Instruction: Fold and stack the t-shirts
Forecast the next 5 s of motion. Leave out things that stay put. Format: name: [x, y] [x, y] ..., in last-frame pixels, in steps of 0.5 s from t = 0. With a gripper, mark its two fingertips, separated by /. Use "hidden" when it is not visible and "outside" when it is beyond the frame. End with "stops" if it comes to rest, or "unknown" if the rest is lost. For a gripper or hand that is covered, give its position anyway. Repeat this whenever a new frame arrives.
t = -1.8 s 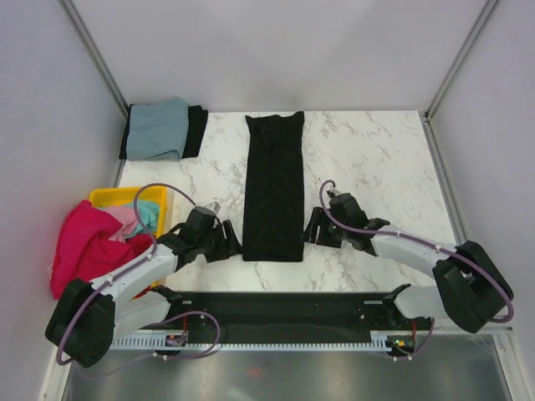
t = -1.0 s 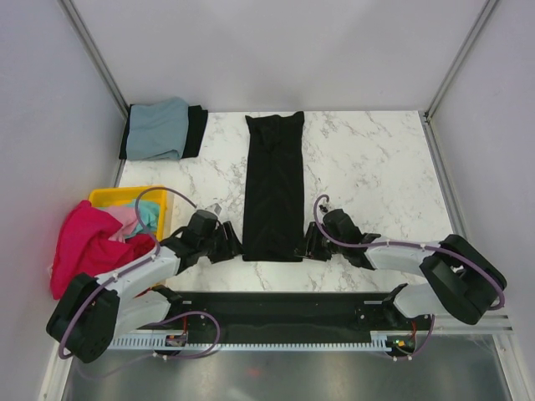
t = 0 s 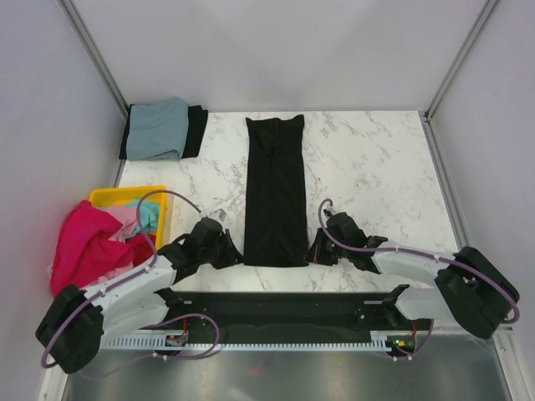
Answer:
black t-shirt: [276, 193] [274, 188] [274, 176] [274, 175] [274, 173] [275, 172] [278, 170] stops
robot's left gripper: [244, 259]/[244, 259] [245, 238]/[245, 238] [245, 195]/[245, 195] [247, 175]/[247, 175] [247, 164]/[247, 164] [250, 161]/[250, 161] [232, 141]/[251, 136] [226, 183]/[245, 178] [232, 216]/[248, 210] [240, 216]/[253, 211] [251, 212]/[256, 210]
robot's right gripper: [303, 260]/[303, 260] [305, 243]/[305, 243] [306, 194]/[306, 194] [302, 185]/[302, 185] [299, 176]/[299, 176] [295, 169]/[295, 169] [296, 133]/[312, 140] [307, 186]/[323, 192] [306, 205]/[314, 208] [305, 205]/[308, 206] [305, 206]/[306, 206]

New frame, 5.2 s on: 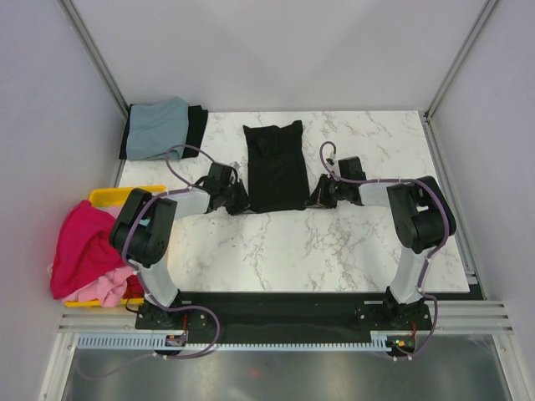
black t-shirt: [278, 170] [279, 190] [281, 207] [283, 209] [281, 206] [282, 198] [287, 193] stops
robot's left gripper: [255, 210]/[256, 210] [262, 217]/[262, 217] [251, 227]/[251, 227] [250, 207]/[250, 207] [245, 187]/[245, 187] [245, 187]/[251, 184] [241, 173]/[254, 168] [239, 168]/[252, 164] [244, 168]/[257, 165] [258, 173]/[272, 170] [270, 167]/[270, 167]
robot's right gripper: [305, 206]/[305, 206] [314, 218]/[314, 218] [321, 219]/[321, 219] [314, 190]/[314, 190] [303, 172]/[303, 172] [301, 178]/[301, 178] [311, 163]/[311, 163] [314, 181]/[325, 186] [313, 163]/[329, 172] [317, 179]/[335, 186] [318, 186]/[335, 193]

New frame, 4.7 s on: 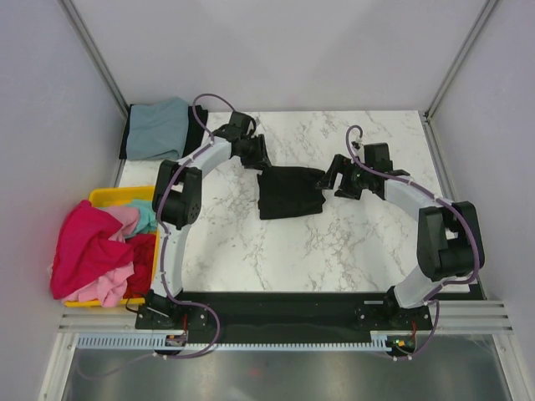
black t-shirt: [291, 192] [291, 192] [282, 185] [279, 183] [280, 184] [281, 184] [284, 187] [284, 187] [284, 187] [284, 187] [276, 181]
robot's left gripper: [263, 169]/[271, 167] [268, 164]/[268, 164] [259, 155]/[259, 155] [230, 159]/[247, 156] [288, 141]/[302, 139] [291, 166]/[303, 164] [288, 154]/[308, 151] [238, 158]/[260, 152] [234, 193]/[254, 186] [248, 180]/[263, 173] [268, 175]/[268, 175]
robot's right gripper: [317, 186]/[335, 194] [318, 185]/[335, 192] [318, 185]/[335, 192] [306, 180]/[315, 183] [296, 189]/[300, 191] [297, 196]/[301, 198] [296, 186]/[308, 193] [303, 178]/[317, 182] [310, 195]/[326, 198] [312, 202]/[328, 205] [313, 203]/[330, 205]

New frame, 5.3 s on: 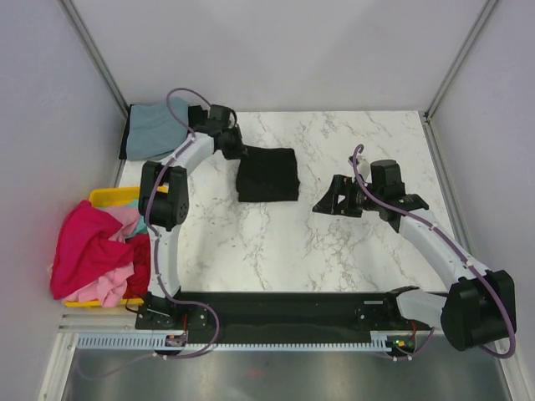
black t-shirt: [268, 175] [225, 150] [195, 132] [175, 118] [162, 114] [159, 116] [157, 118] stops
robot's left gripper: [247, 156]/[247, 156] [206, 128]/[206, 128] [171, 105]/[171, 105] [157, 96]/[157, 96] [144, 92]/[144, 92] [143, 98]/[143, 98] [120, 105]/[140, 96] [120, 93]/[144, 84] [176, 114]/[198, 115] [174, 125]/[195, 130] [177, 120]/[195, 127]
robot's right gripper: [314, 209]/[330, 211] [313, 209]/[329, 211] [306, 216]/[323, 217] stops

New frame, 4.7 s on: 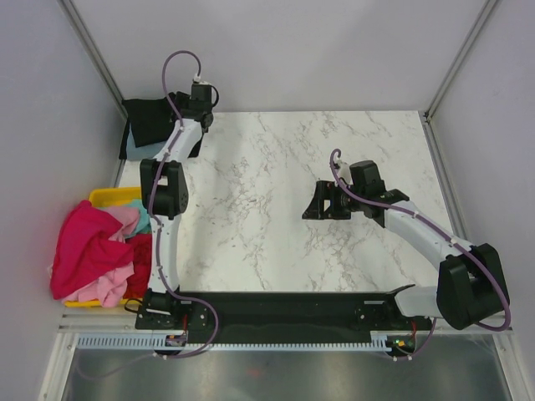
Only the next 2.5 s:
robot's left gripper: [173, 119]/[193, 125] [177, 126]/[194, 134] [182, 127]/[185, 128] [180, 133]/[180, 133] [166, 129]/[166, 130] [163, 120]/[186, 130]

